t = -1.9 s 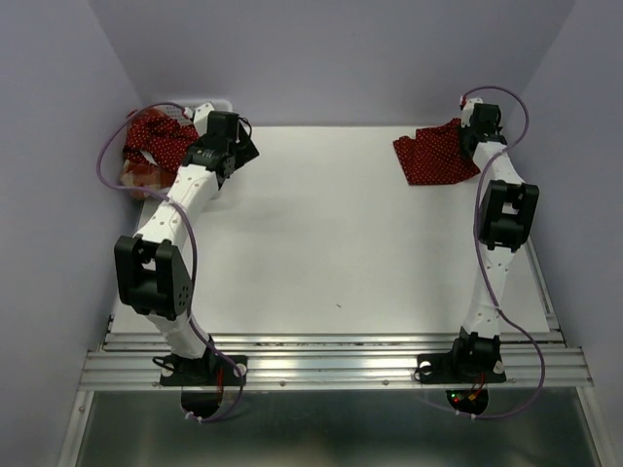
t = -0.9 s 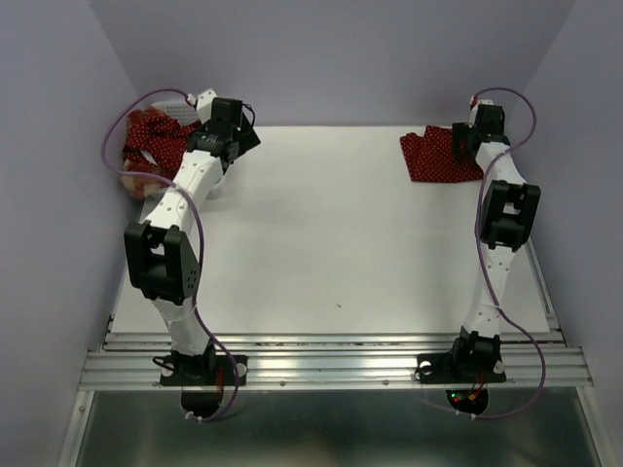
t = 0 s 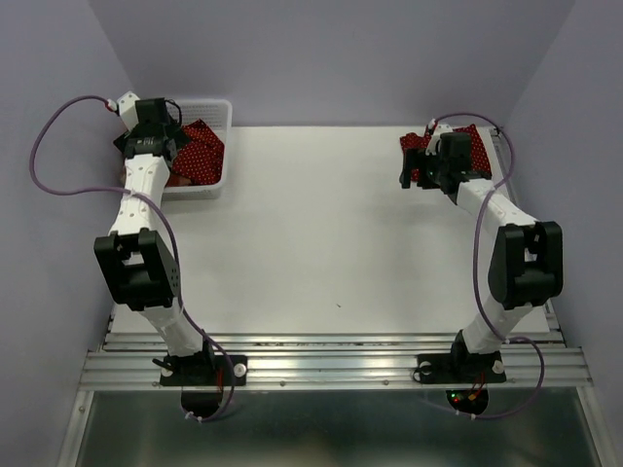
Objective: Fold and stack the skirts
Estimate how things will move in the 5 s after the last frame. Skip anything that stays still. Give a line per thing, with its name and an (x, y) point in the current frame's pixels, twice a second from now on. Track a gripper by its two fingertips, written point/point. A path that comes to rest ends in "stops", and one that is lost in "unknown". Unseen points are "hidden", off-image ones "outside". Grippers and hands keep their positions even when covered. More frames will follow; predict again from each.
red polka-dot skirt: (188, 152) (188, 152) (188, 152) (188, 152) (191, 135) (281, 127) (329, 199) (332, 225) (329, 219) (331, 212) (333, 209)
robot's left gripper: (149, 162)/(175, 142) (131, 159)/(156, 141) (148, 148)/(153, 145) (157, 144)/(157, 144) (156, 70)/(156, 70) (281, 18)/(281, 18) (284, 125)/(285, 125) (240, 179)/(266, 163) (240, 189)/(268, 175) (238, 214)/(265, 199) (223, 219)/(248, 202)
robot's right gripper: (402, 178)/(432, 176) (405, 182)/(435, 183) (408, 177)/(438, 180) (407, 177)/(438, 181) (415, 176)/(446, 180) (423, 166)/(456, 172) (419, 174)/(450, 179) (375, 208)/(404, 209) (370, 232)/(399, 236) (371, 196)/(397, 195) (349, 221)/(376, 211)

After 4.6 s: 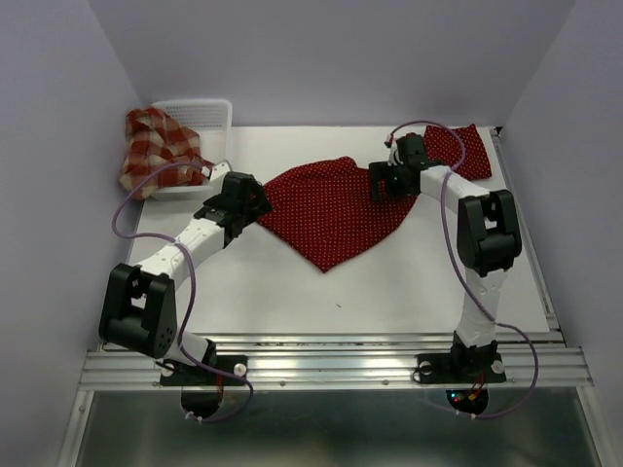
red polka-dot skirt: (333, 209) (333, 209) (333, 209) (333, 209) (332, 208) (331, 207) (330, 203) (312, 169) (308, 157) (324, 95) (330, 135)
robot's left gripper: (237, 220)/(264, 205) (227, 219)/(252, 204) (228, 213)/(249, 201) (245, 208)/(245, 208) (244, 212)/(244, 212) (244, 212)/(244, 212) (243, 207)/(243, 207) (237, 111)/(237, 111) (221, 61)/(221, 61) (252, 36)/(252, 36) (256, 187)/(268, 180)
robot's right gripper: (369, 198)/(395, 195) (344, 239)/(370, 227) (338, 255)/(364, 240) (332, 262)/(359, 248) (323, 275)/(347, 264) (329, 272)/(346, 266) (342, 251)/(342, 251) (379, 152)/(379, 152) (387, 96)/(387, 96) (408, 37)/(408, 37) (384, 203)/(391, 200)

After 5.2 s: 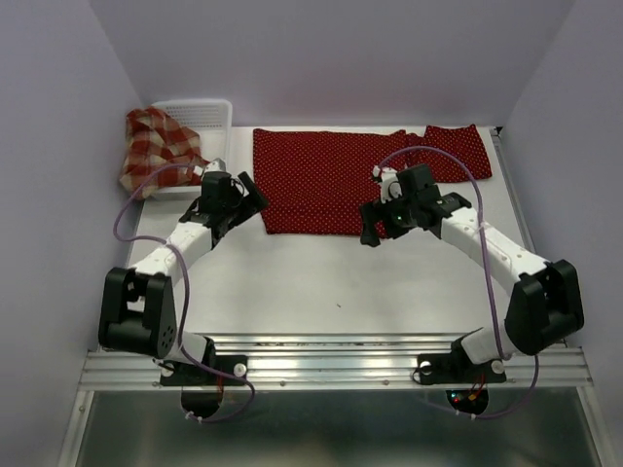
red polka-dot skirt: (329, 181) (329, 181) (329, 185) (336, 205) (345, 229) (345, 229) (345, 229) (346, 231) (349, 236) stops
robot's left gripper: (242, 215)/(266, 200) (255, 178)/(281, 165) (274, 199)/(299, 189) (279, 236)/(304, 228) (279, 251)/(306, 242) (218, 207)/(243, 188) (205, 207)/(229, 186) (209, 202)/(233, 182) (240, 216)/(265, 201) (248, 207)/(269, 195) (258, 203)/(258, 203)
robot's right gripper: (362, 240)/(388, 228) (357, 207)/(386, 201) (353, 223)/(380, 220) (368, 251)/(396, 252) (381, 262)/(412, 264) (308, 265)/(334, 248) (269, 288)/(291, 266) (282, 284)/(283, 283) (298, 296)/(298, 296) stops

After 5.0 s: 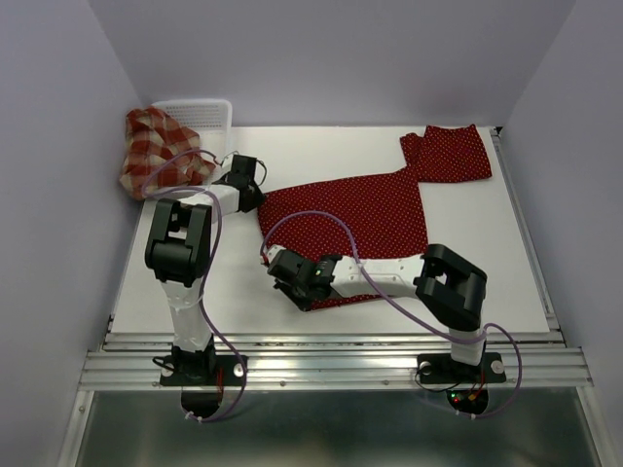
red polka-dot skirt: (349, 238) (340, 237) (337, 229) (344, 221) (350, 219) (354, 222) stops
robot's left gripper: (258, 203)/(258, 203) (244, 190)/(244, 190) (252, 150)/(252, 150) (315, 132)/(315, 132) (356, 135)/(356, 135) (370, 153)/(370, 153) (373, 163)/(373, 163) (370, 170)/(392, 165) (360, 152)/(387, 148) (327, 145)/(354, 144) (303, 166)/(327, 165)
robot's right gripper: (298, 299)/(299, 299) (287, 304)/(287, 304) (303, 267)/(303, 267) (334, 257)/(335, 256) (367, 259)/(367, 259) (383, 266)/(384, 266) (384, 274)/(385, 274) (378, 272)/(394, 275) (377, 246)/(408, 252) (353, 256)/(381, 255) (349, 278)/(372, 273)

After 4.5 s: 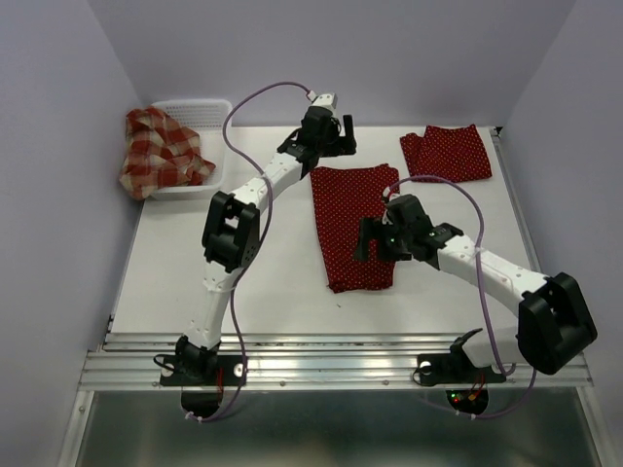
red polka-dot skirt: (356, 226) (356, 226) (356, 227) (342, 233) (335, 242) (336, 246) (336, 248) (335, 247) (335, 243) (343, 235) (349, 231)
robot's left gripper: (327, 146)/(354, 144) (304, 166)/(327, 165) (316, 174)/(316, 174) (280, 202)/(280, 202) (259, 246)/(259, 246) (264, 273)/(275, 260) (250, 259)/(276, 241) (254, 231)/(281, 218) (257, 226)/(283, 214) (259, 233)/(286, 223) (275, 242)/(293, 235)
robot's right gripper: (353, 256)/(381, 255) (349, 278)/(372, 273) (355, 296)/(378, 294) (354, 283)/(380, 285) (368, 264)/(398, 270) (387, 272)/(418, 284) (392, 272)/(422, 285) (386, 274)/(406, 283) (393, 270)/(398, 272) (405, 242)/(407, 242) (408, 213)/(409, 213)

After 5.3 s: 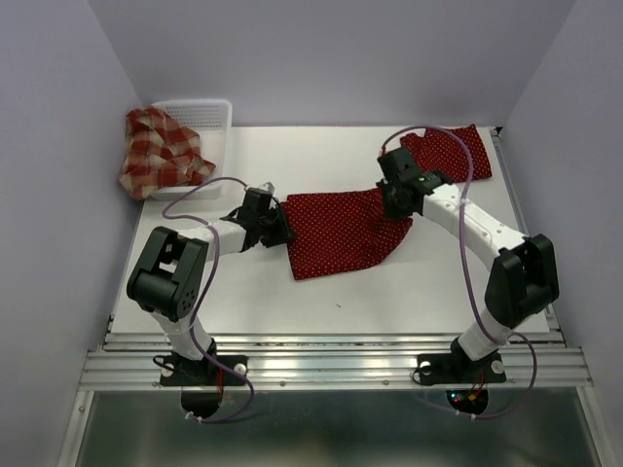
red polka-dot skirt: (345, 232) (333, 233) (327, 238) (324, 240) (323, 240) (322, 240) (322, 240) (322, 240) (322, 240) (319, 239) (316, 235)
robot's left gripper: (287, 240)/(296, 237) (292, 239)/(298, 237) (294, 237)/(299, 234) (293, 239)/(299, 236) (290, 240)/(299, 236) (273, 238)/(287, 231) (261, 233)/(286, 219) (286, 232)/(313, 229) (312, 245)/(336, 247) (305, 262)/(329, 265) (301, 241)/(328, 243)
robot's right gripper: (394, 214)/(396, 214) (358, 213)/(360, 213) (324, 232)/(325, 231) (313, 237)/(314, 237) (308, 244)/(312, 242) (290, 252)/(316, 237) (288, 238)/(315, 223) (322, 212)/(349, 207) (297, 224)/(318, 220) (283, 221)/(302, 219) (284, 213)/(304, 208)

